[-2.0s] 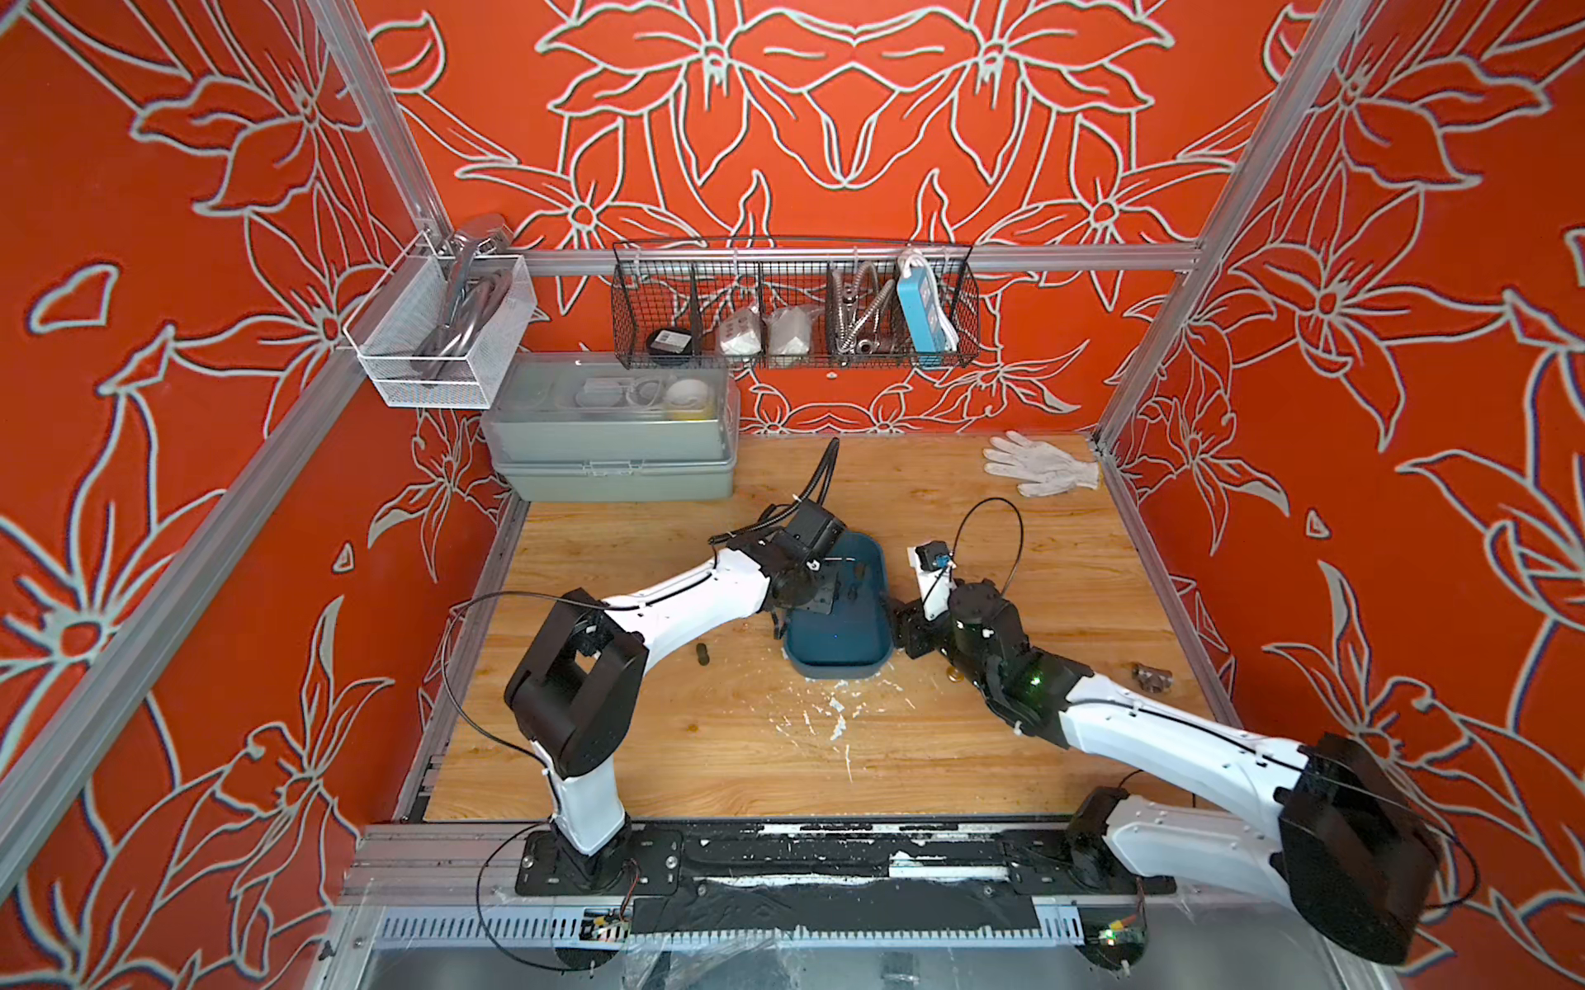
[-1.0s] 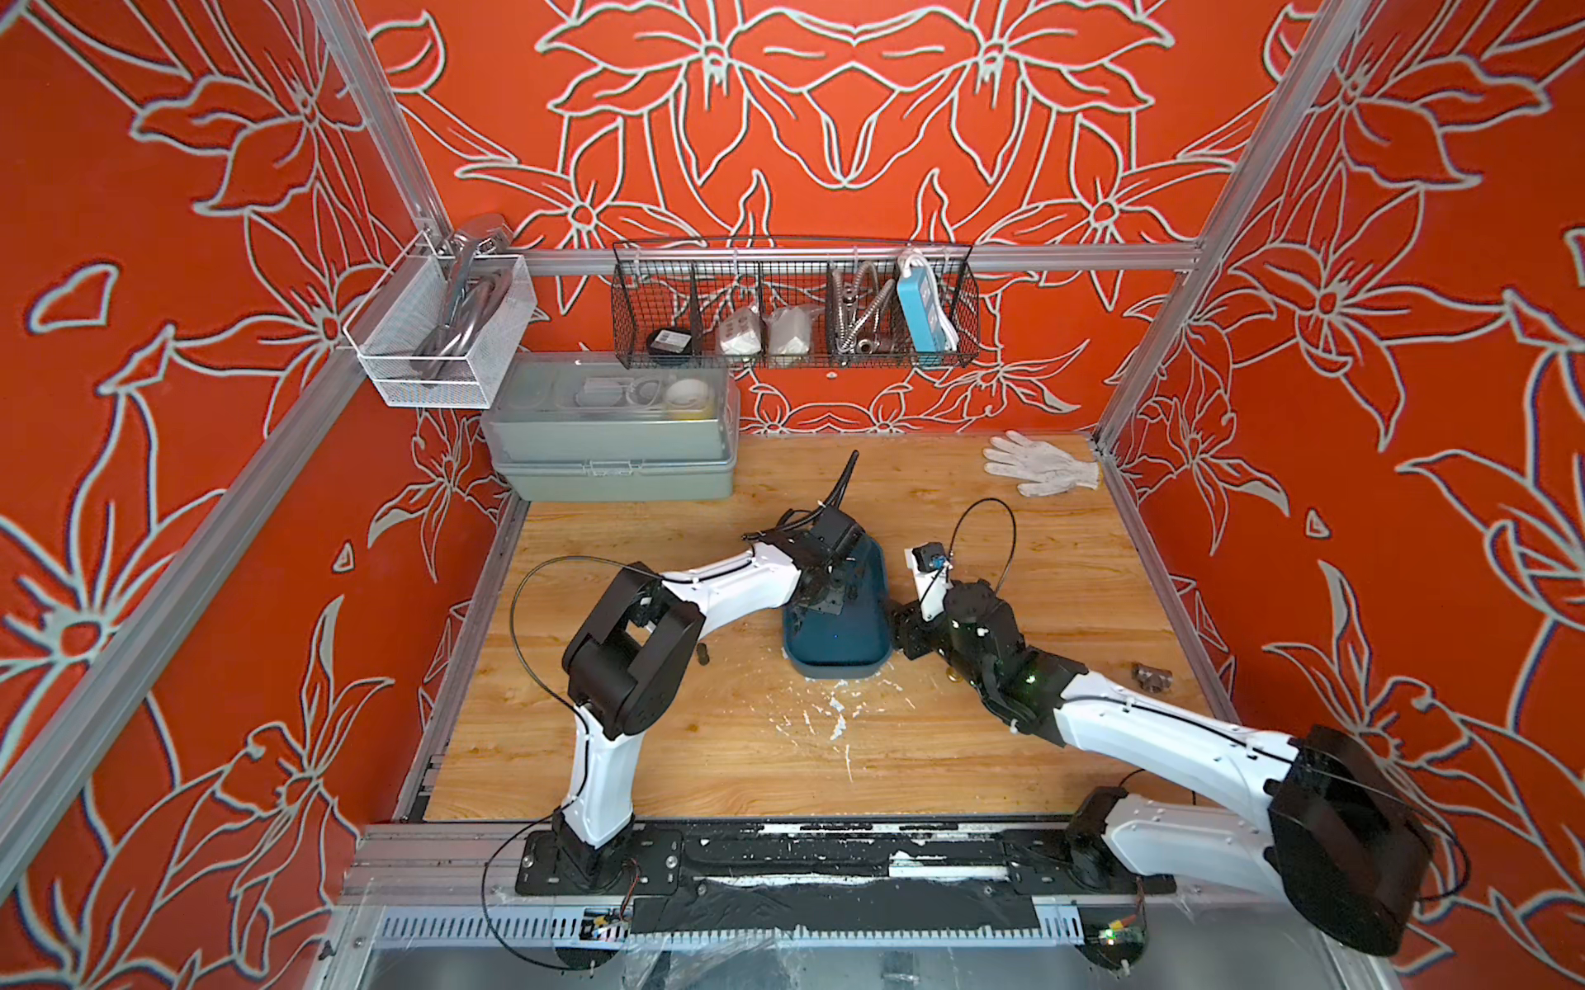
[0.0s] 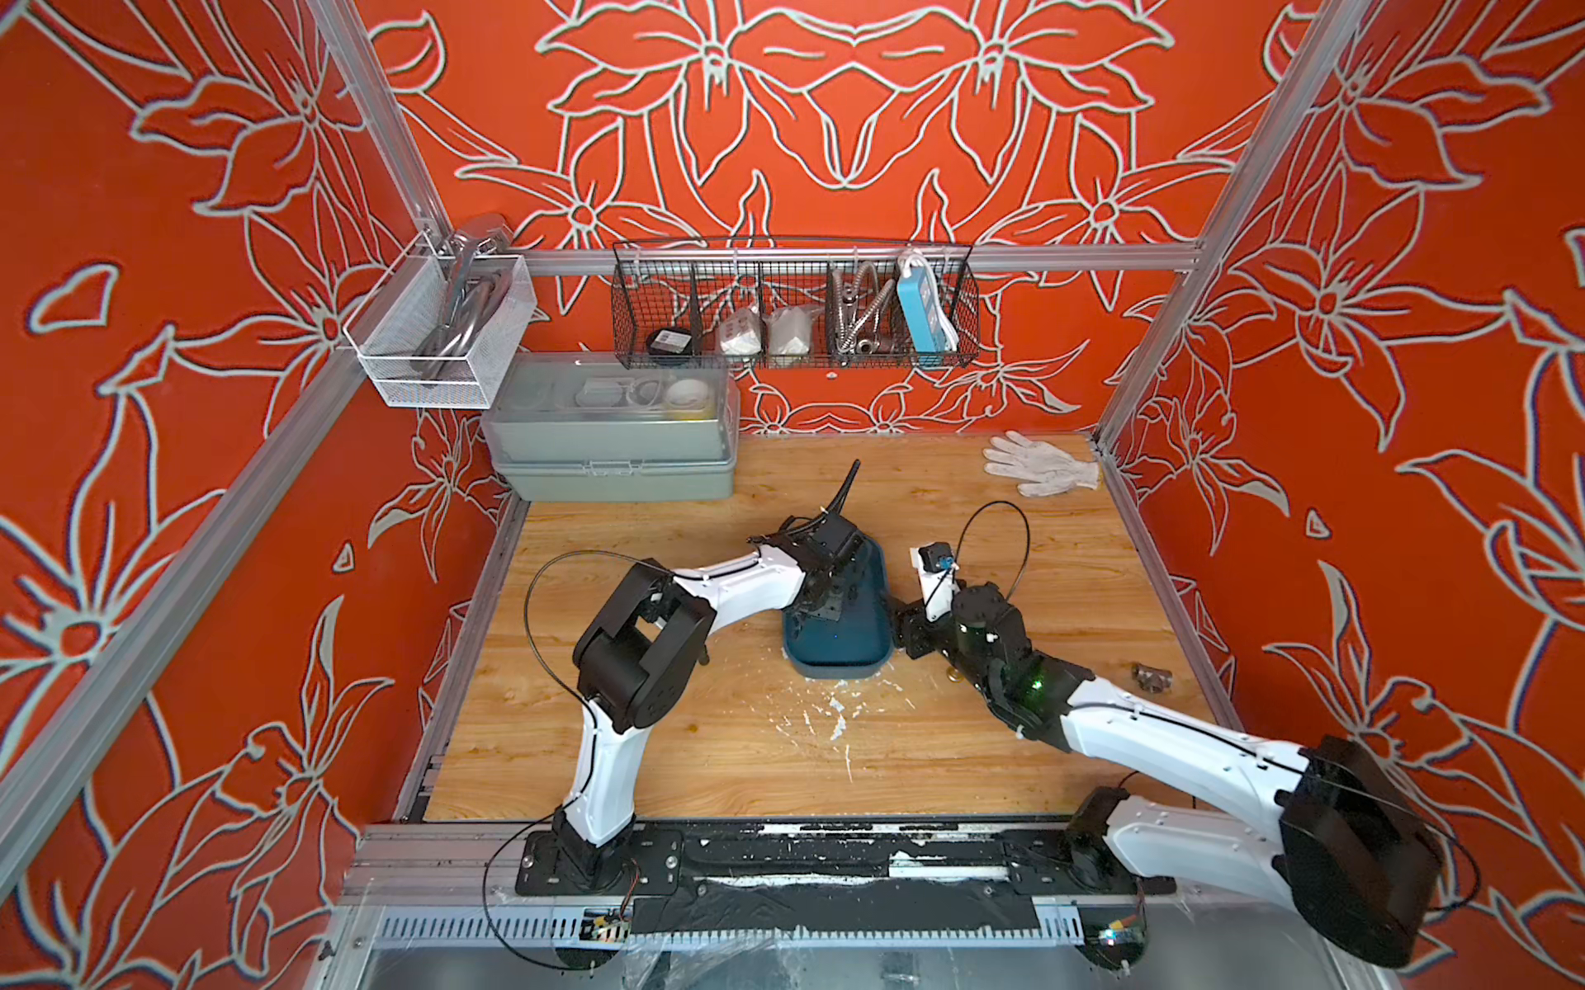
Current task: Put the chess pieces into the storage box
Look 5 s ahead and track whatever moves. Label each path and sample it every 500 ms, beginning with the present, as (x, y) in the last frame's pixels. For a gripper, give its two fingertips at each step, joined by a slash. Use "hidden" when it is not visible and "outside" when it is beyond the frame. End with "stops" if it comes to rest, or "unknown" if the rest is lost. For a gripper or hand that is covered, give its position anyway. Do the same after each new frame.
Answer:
robot's left gripper: (808, 600)/(820, 602) (807, 587)/(828, 592) (804, 568)/(838, 576) (820, 638)/(851, 655) (818, 634)/(849, 652) (817, 637)/(848, 655) (817, 638)/(849, 656) (817, 639)/(848, 657) (815, 638)/(848, 655) (813, 636)/(846, 653) (751, 606)/(786, 606)
robot's right gripper: (880, 595)/(919, 580) (886, 594)/(926, 579) (926, 541)/(968, 540) (922, 611)/(956, 608) (916, 612)/(943, 609) (919, 614)/(943, 612) (921, 618)/(941, 616) (924, 620)/(939, 619) (927, 623)/(938, 622) (930, 620)/(938, 619) (905, 595)/(912, 594)

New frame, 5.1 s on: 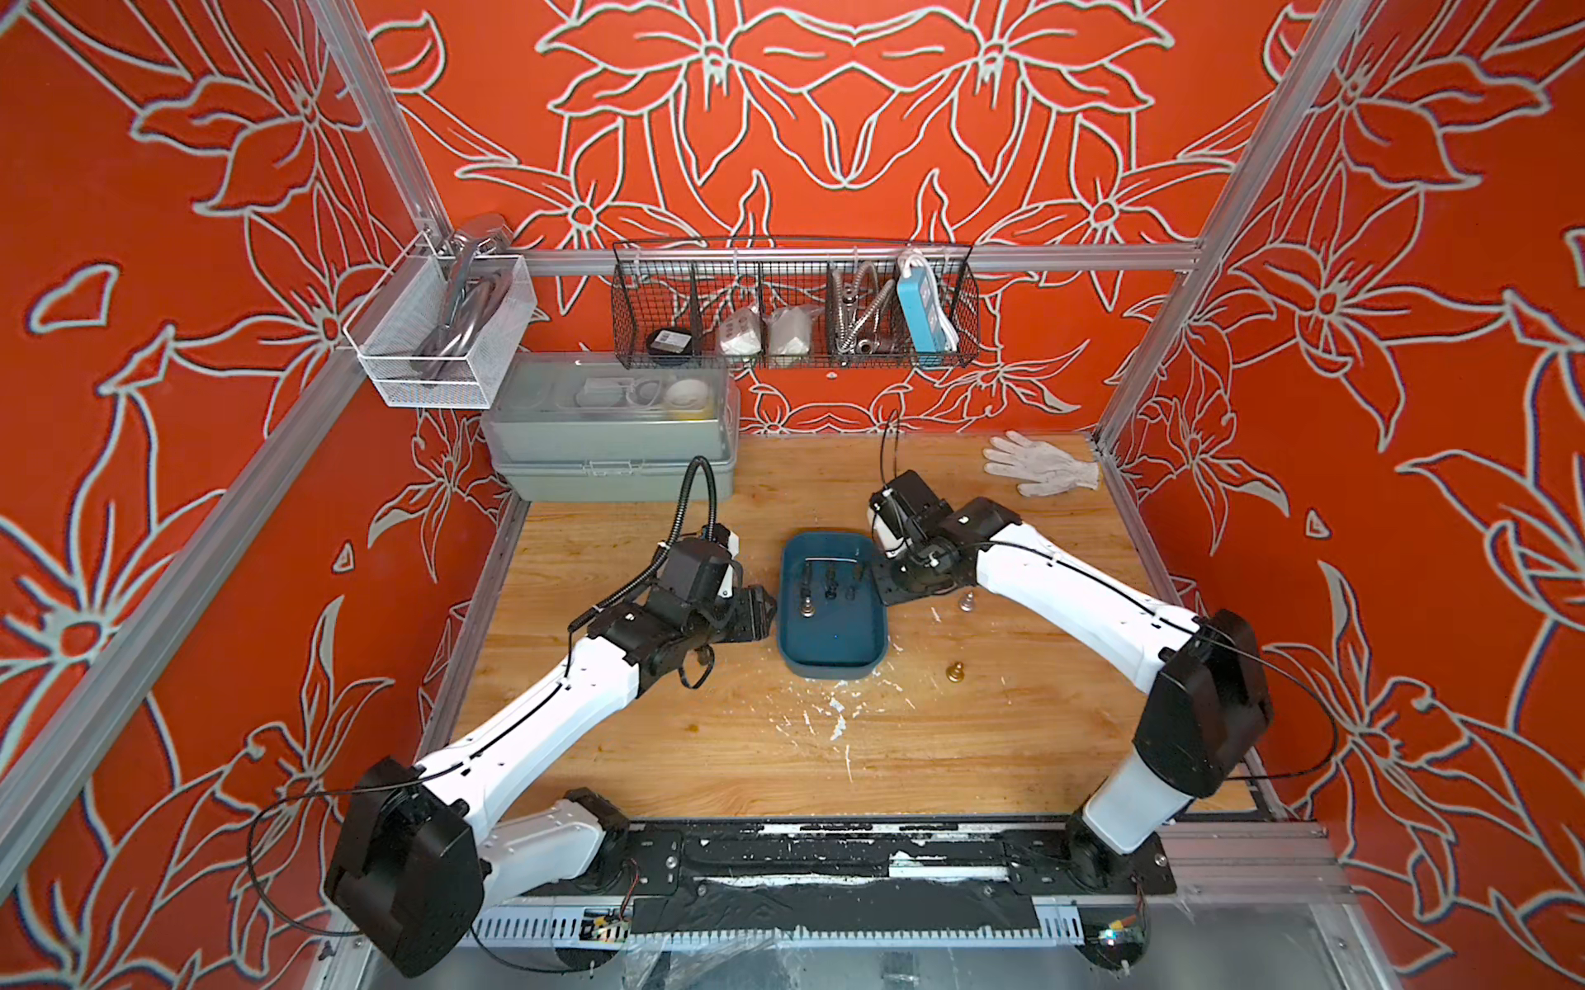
robot's left gripper: (740, 609)/(774, 607) (730, 630)/(761, 627) (731, 629)/(763, 626) (731, 629)/(764, 626) (732, 629)/(764, 627) (732, 629)/(765, 627) (732, 629)/(765, 626) (733, 621)/(767, 619) (809, 564)/(846, 571) (853, 595)/(888, 607) (854, 596)/(889, 609)
robot's right gripper: (882, 589)/(890, 587) (831, 608)/(838, 605) (827, 608)/(834, 606) (826, 605)/(833, 602) (828, 604)/(835, 602) (828, 602)/(836, 599) (823, 604)/(840, 598) (819, 586)/(844, 578) (930, 549)/(963, 549) (951, 556)/(984, 559) (939, 553)/(960, 554)

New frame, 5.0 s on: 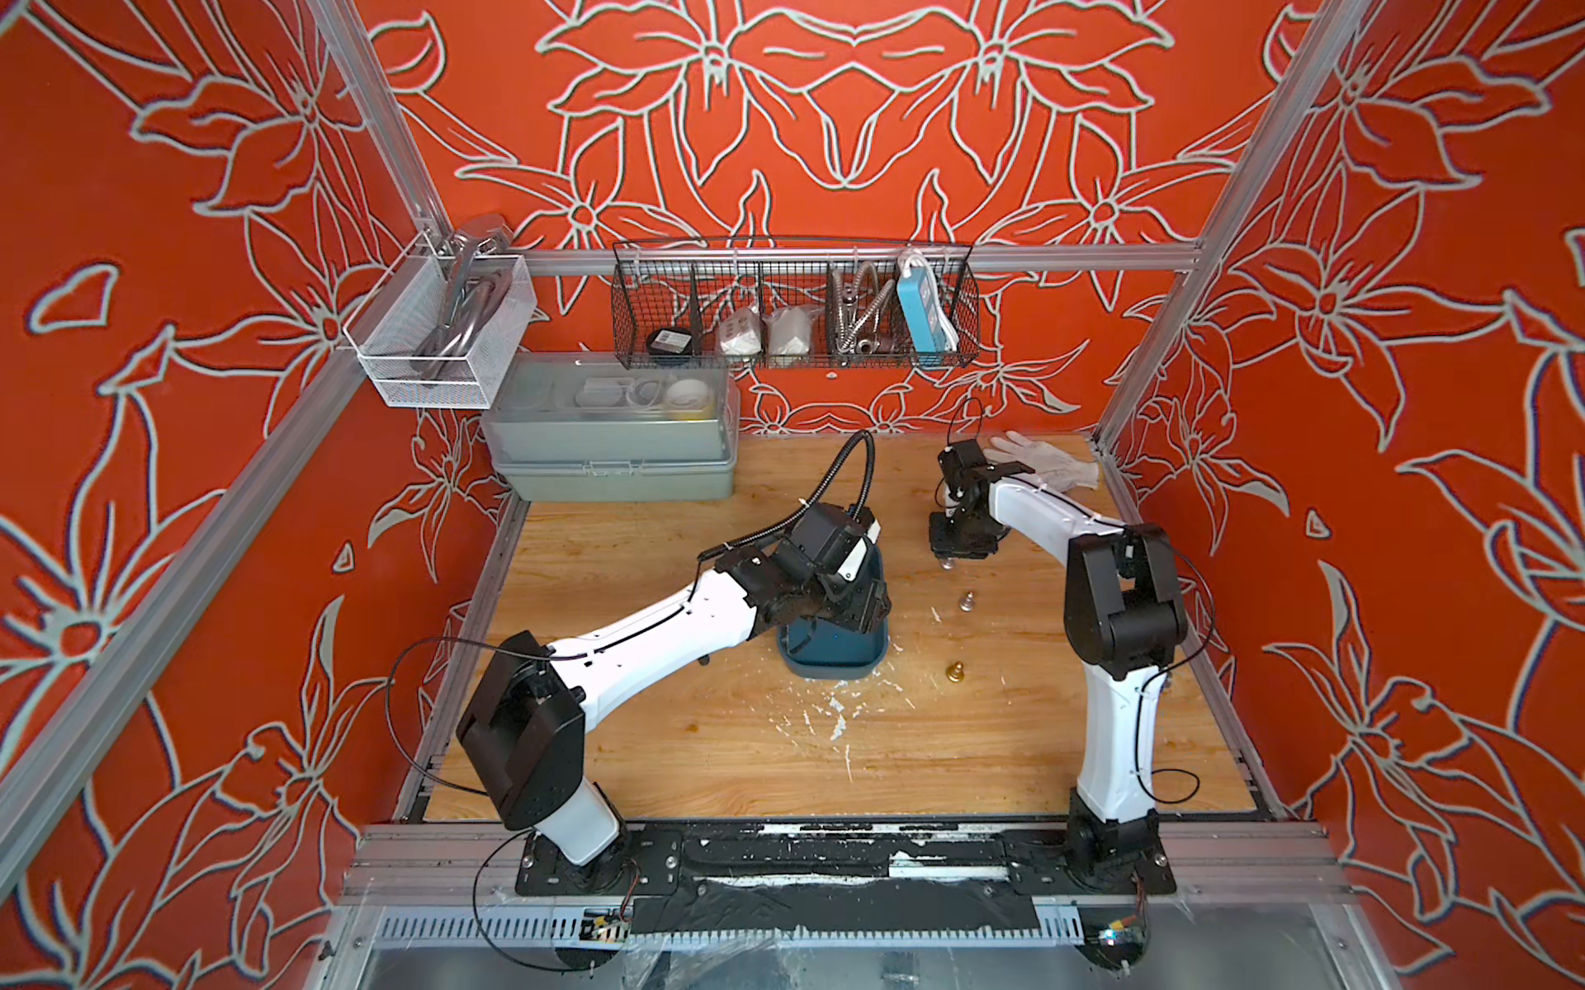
silver chess piece: (946, 564) (946, 564) (946, 564) (946, 564) (939, 574) (934, 582) hidden (857, 614) stops
robot's left gripper: (854, 596)/(889, 609) (852, 595)/(888, 607) (852, 594)/(887, 607) (850, 593)/(886, 605) (832, 600)/(869, 613) (768, 597)/(805, 600) (718, 610)/(758, 607) (715, 613)/(755, 609) stops
robot's right gripper: (939, 553)/(960, 553) (943, 552)/(957, 553) (943, 551)/(954, 552) (944, 552)/(952, 552) (940, 573)/(948, 573) (921, 567)/(929, 566) (861, 576)/(869, 574) (850, 602)/(858, 599) (849, 605)/(857, 603) (846, 603)/(860, 598) (837, 591)/(858, 583)

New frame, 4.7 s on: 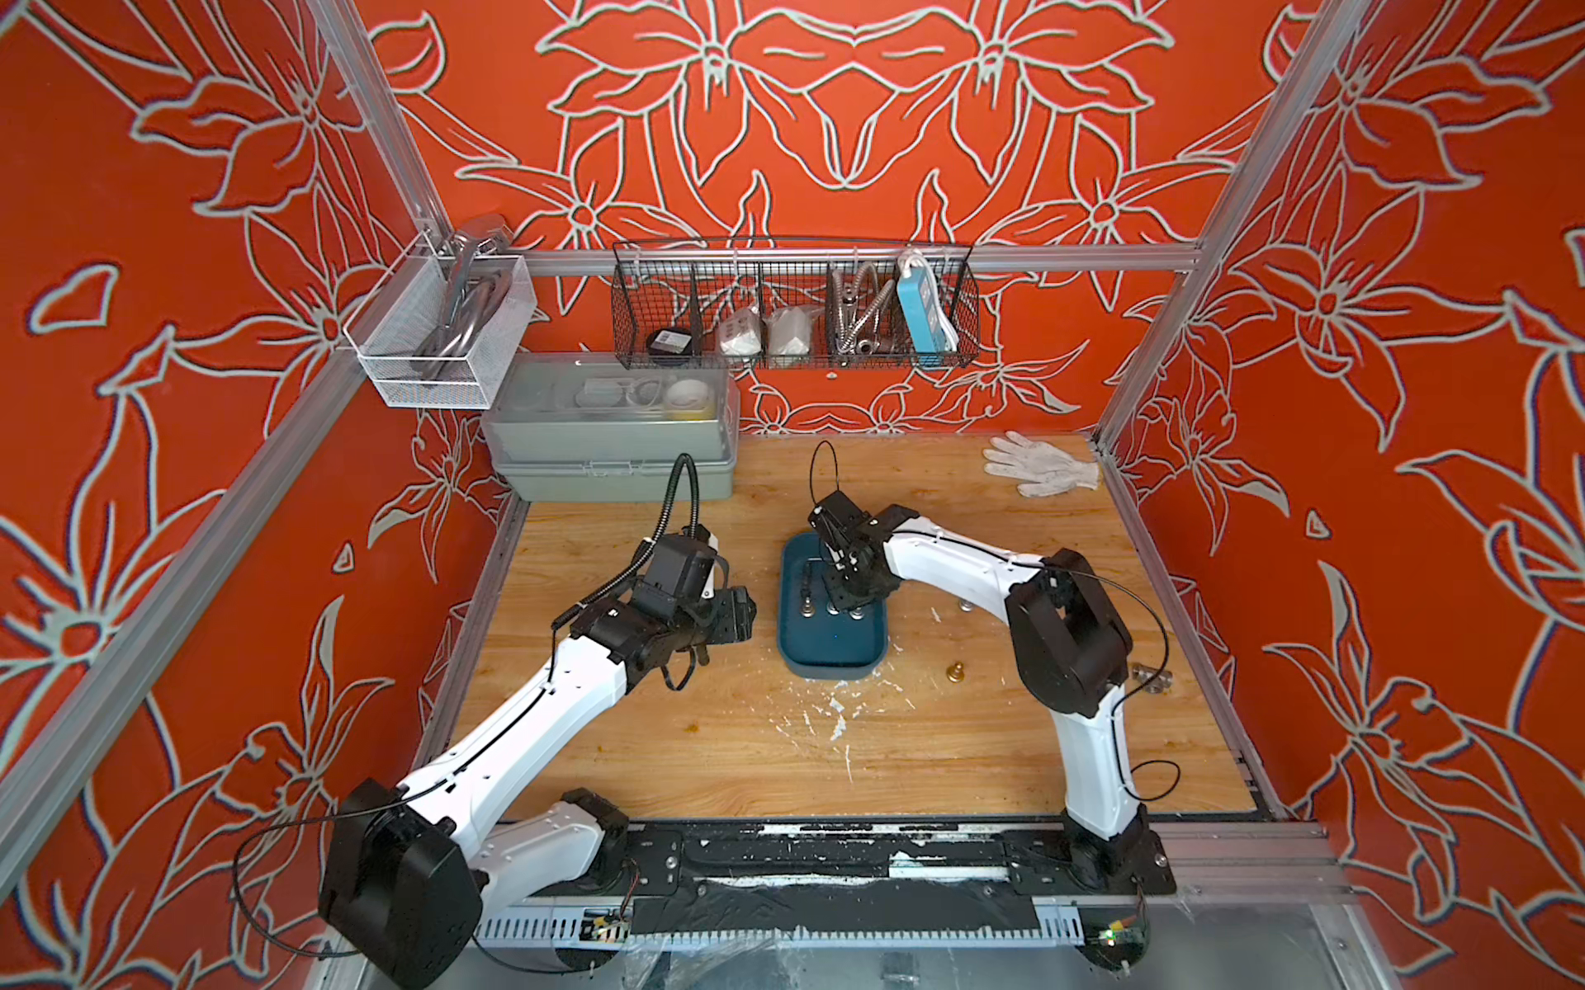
robot's left gripper: (712, 613)/(753, 609) (696, 624)/(739, 618) (683, 648)/(719, 642) (688, 641)/(718, 636) (693, 644)/(717, 641) (696, 652)/(712, 650) (697, 654)/(707, 653) (691, 653)/(707, 652) (694, 653)/(705, 651) (696, 653)/(703, 652) (712, 619)/(719, 619)
robot's right gripper: (842, 601)/(860, 595) (834, 567)/(859, 558) (836, 619)/(861, 604) (816, 647)/(837, 622) (813, 640)/(833, 615) (810, 651)/(830, 625) (807, 656)/(826, 629) (806, 659)/(824, 631) (802, 661)/(821, 633) (800, 664)/(819, 636) (818, 630)/(841, 602)

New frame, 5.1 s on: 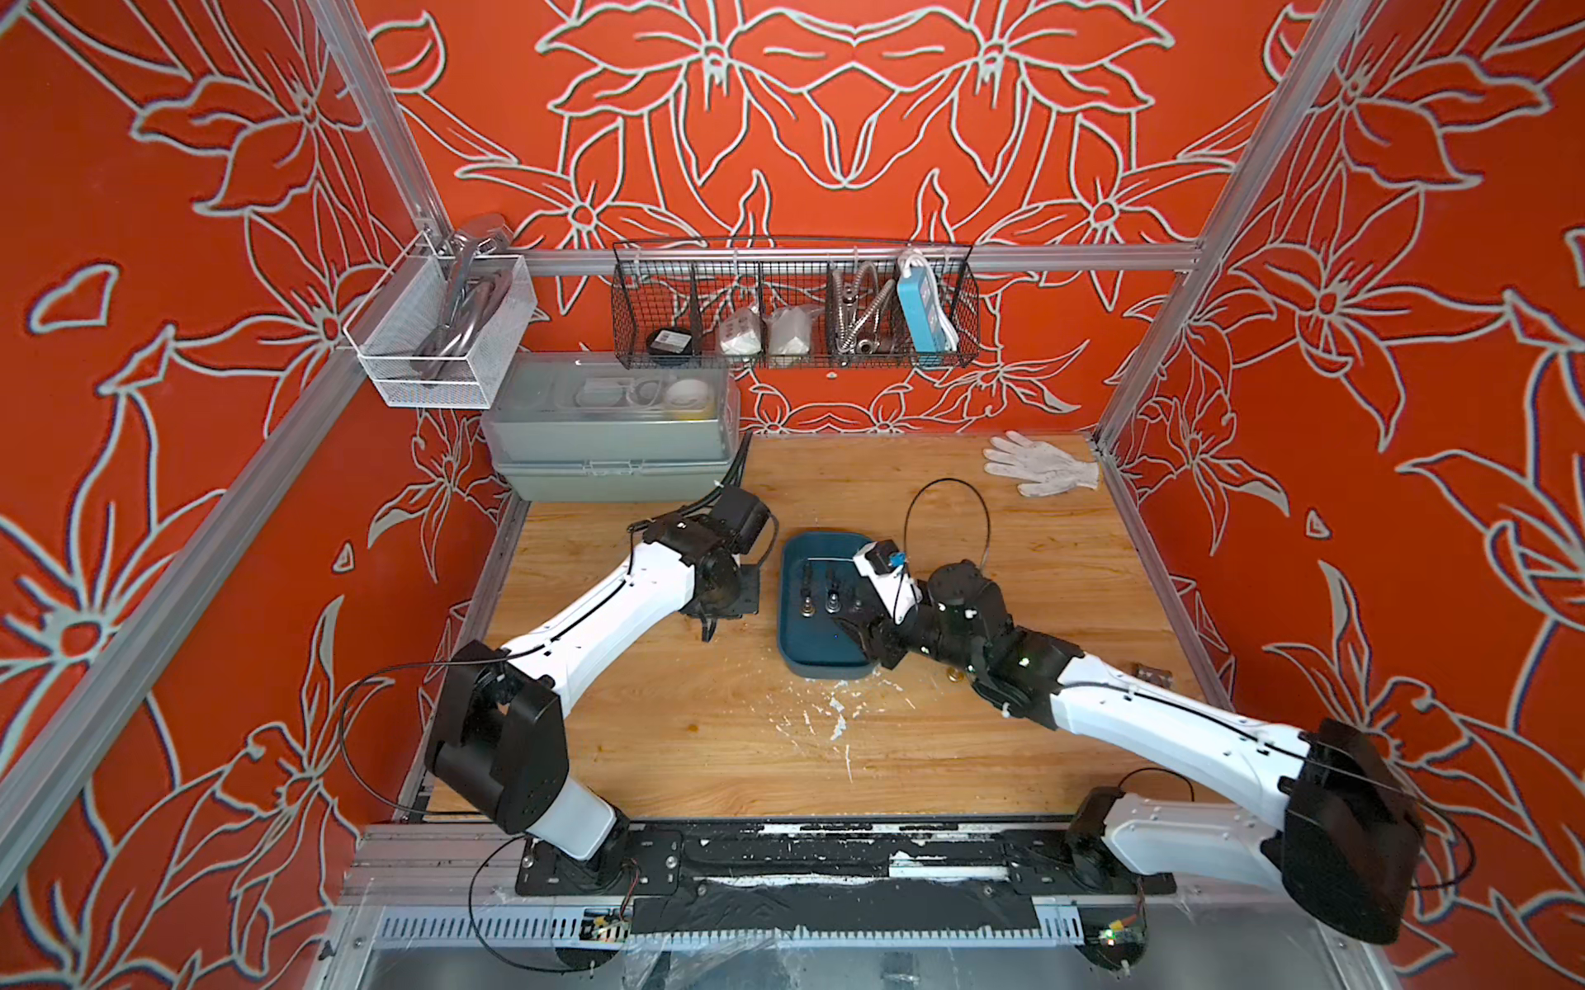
black chess piece: (708, 631) (795, 624) (805, 626) (807, 624) (807, 624) (807, 623) (807, 622) (807, 621) hidden hidden hidden
robot's left gripper: (727, 605)/(734, 605) (810, 605)/(817, 606) (815, 619)/(821, 620) (806, 620)/(813, 621) (808, 617)/(816, 618) (804, 617)/(819, 620) (802, 608)/(823, 612) (798, 579)/(830, 585) (829, 656)/(856, 678) stops
robot's right gripper: (833, 616)/(858, 591) (883, 602)/(912, 586) (884, 596)/(913, 580) (885, 598)/(913, 582) (884, 599)/(913, 582) (883, 599)/(912, 582) (883, 599)/(911, 583) (920, 558)/(954, 554) (947, 635)/(978, 634) (950, 661)/(971, 660) (948, 664)/(964, 663)

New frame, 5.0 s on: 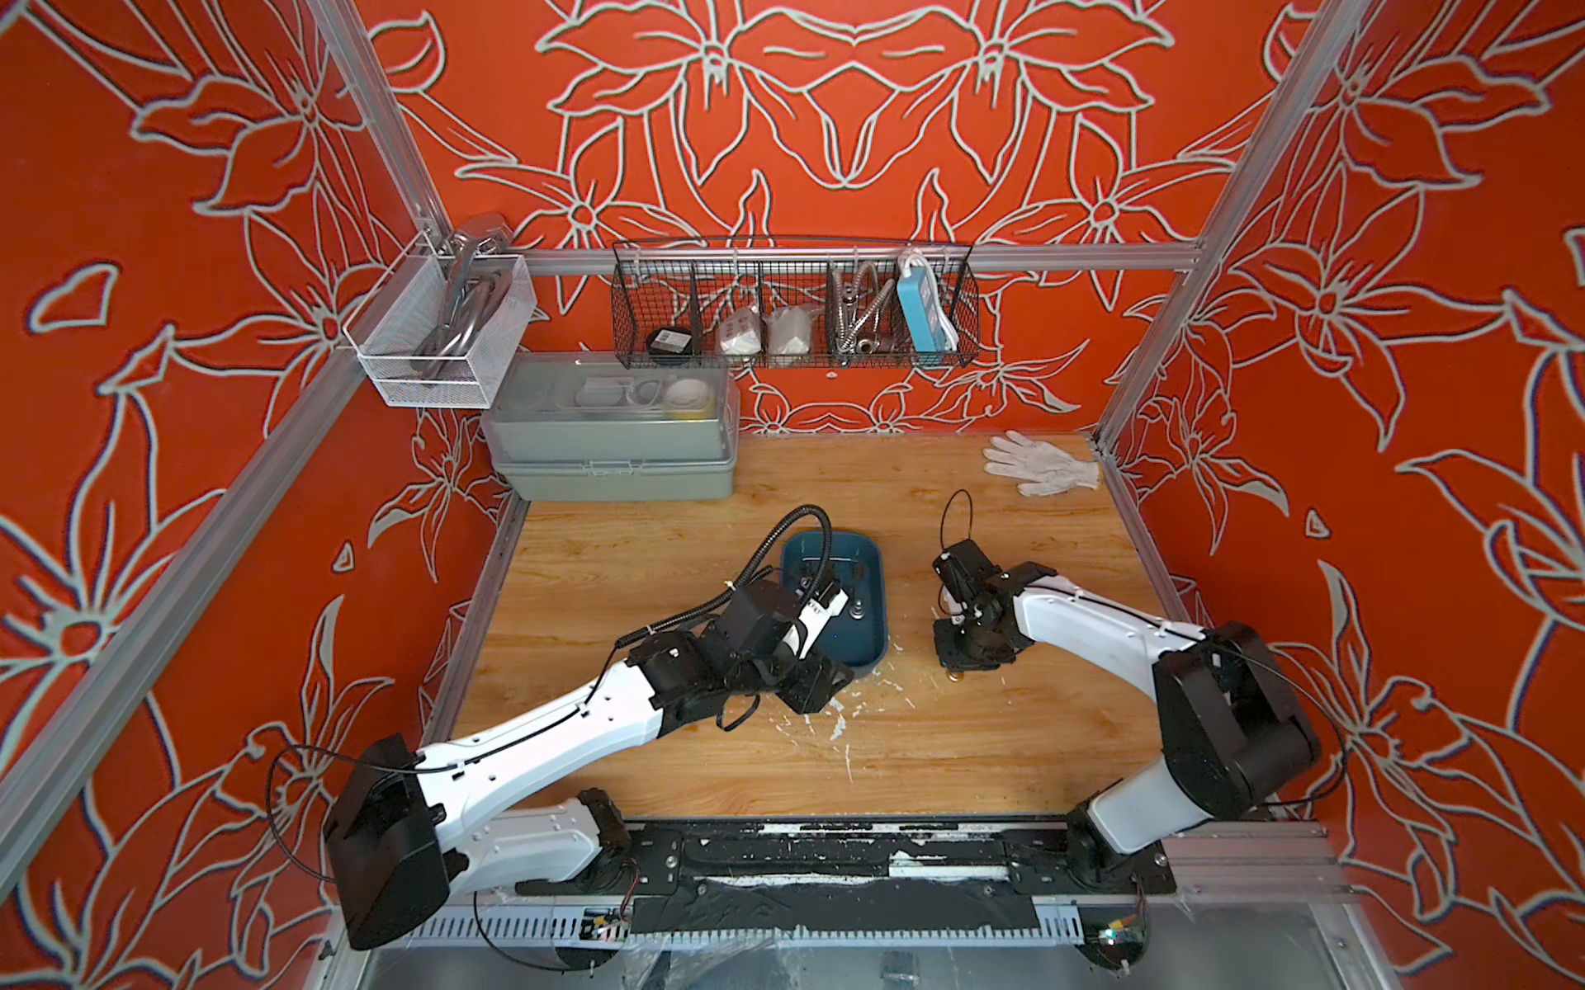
gold chess piece: (956, 671) (956, 671) (956, 666) hidden hidden hidden hidden hidden hidden hidden (835, 626)
robot's left gripper: (823, 656)/(851, 678) (822, 655)/(850, 677) (819, 649)/(849, 670) (727, 609)/(761, 607) (718, 631)/(751, 626) (722, 634)/(756, 631) (724, 639)/(757, 635) (724, 639)/(757, 635) (723, 639)/(758, 635) (723, 637)/(758, 634) (747, 575)/(784, 576)
robot's right gripper: (948, 664)/(964, 663) (950, 664)/(961, 664) (953, 659)/(962, 658) (919, 626)/(928, 624) (843, 614)/(851, 611) (830, 617)/(838, 613) (829, 622)/(836, 619) (824, 620)/(832, 616) (821, 624)/(836, 616) (821, 617)/(840, 607) (875, 560)/(902, 553)

